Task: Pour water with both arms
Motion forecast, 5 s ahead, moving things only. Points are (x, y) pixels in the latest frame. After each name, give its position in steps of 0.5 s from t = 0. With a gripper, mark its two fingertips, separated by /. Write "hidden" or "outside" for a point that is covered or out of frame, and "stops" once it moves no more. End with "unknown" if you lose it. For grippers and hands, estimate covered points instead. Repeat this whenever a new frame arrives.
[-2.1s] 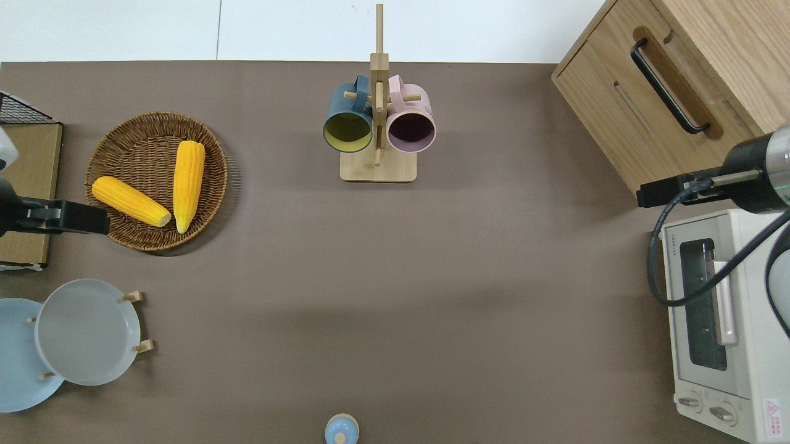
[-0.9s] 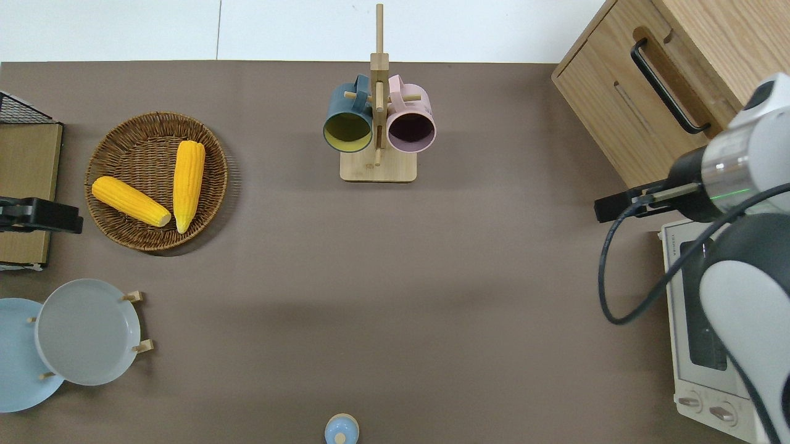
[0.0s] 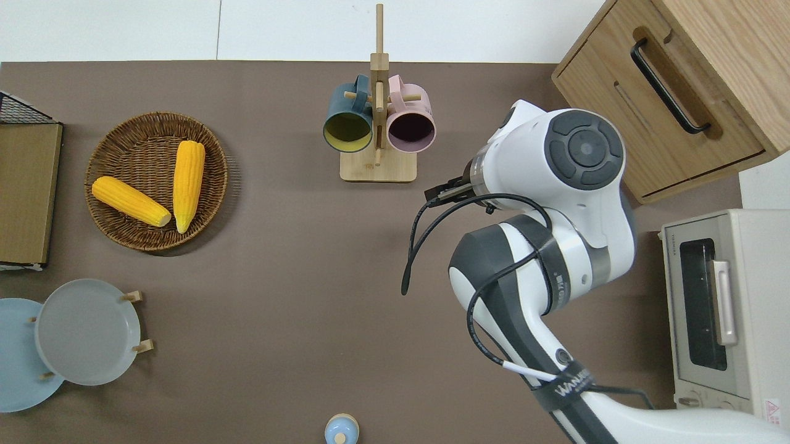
pink mug: (410, 118) (410, 118) (410, 118) (411, 117) (414, 114) (422, 112) (447, 107) (477, 111) (493, 156) (461, 208) (384, 244)
clear glass water bottle: hidden hidden hidden hidden hidden hidden hidden hidden hidden (51, 269) (74, 291)
left gripper: outside outside outside outside outside outside outside outside outside (58, 247)/(29, 279) (83, 269)/(54, 299)
right gripper: (454, 183)/(465, 197) (423, 154)/(438, 165) (417, 136)/(436, 139) (422, 128)/(436, 127) (428, 125)/(437, 122) (435, 123)/(444, 120) (461, 119)/(470, 115) (493, 122)/(501, 118) (508, 165)/(517, 162) (475, 214)/(483, 212) (397, 246)/(405, 244)

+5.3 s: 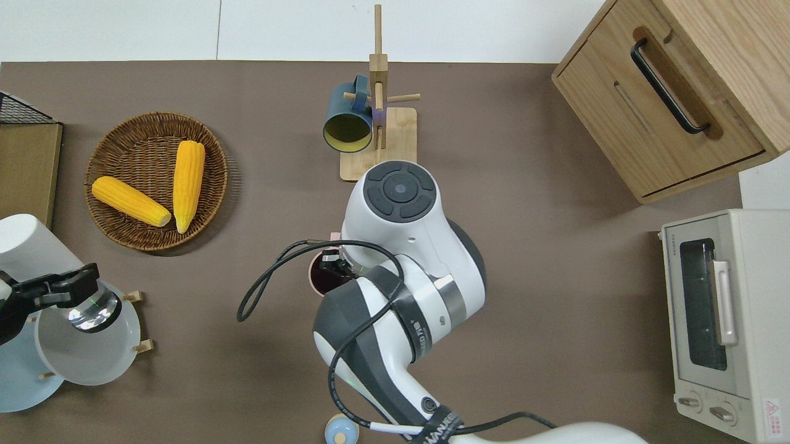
pink mug: (333, 268) (306, 268) (289, 268) stops
clear glass water bottle: (90, 306) (116, 323) (140, 334) (164, 337) (212, 342) (259, 348) (272, 352) (267, 355) (264, 356) (261, 358) (258, 359)
left gripper: (99, 284)/(70, 313) (126, 302)/(97, 329) (151, 314)/(121, 339) (175, 318)/(145, 340) (228, 329)/(193, 340) (281, 339)/(241, 340) (293, 343)/(253, 340) (289, 345)/(250, 341) (287, 345)/(247, 342) stops
right gripper: (344, 266)/(353, 265) (317, 268)/(326, 267) (300, 267)/(312, 267) (303, 262)/(324, 262) (396, 230)/(413, 238) (490, 199)/(501, 213) (607, 187)/(610, 202) (644, 198)/(647, 213) stops

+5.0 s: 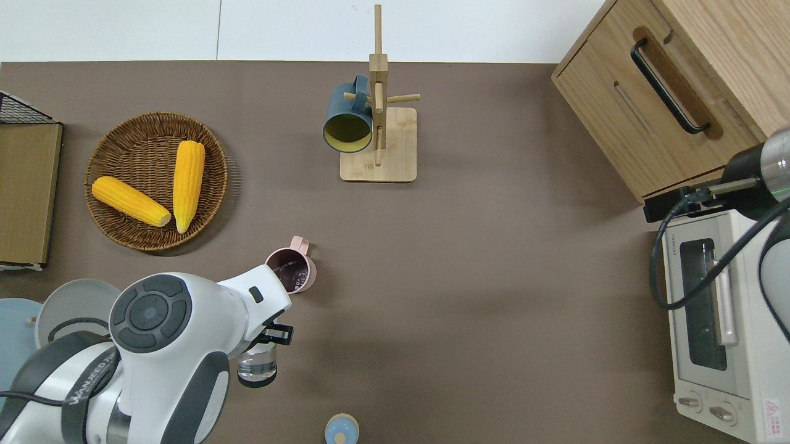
clear glass water bottle: (258, 359) (259, 351) (261, 343) (242, 325) (134, 264) (22, 219) hidden hidden hidden hidden hidden
left gripper: (281, 344)/(241, 342) (282, 338)/(242, 337) (282, 332)/(244, 333) (256, 311)/(224, 322) (169, 257)/(143, 281) outside outside outside outside outside outside

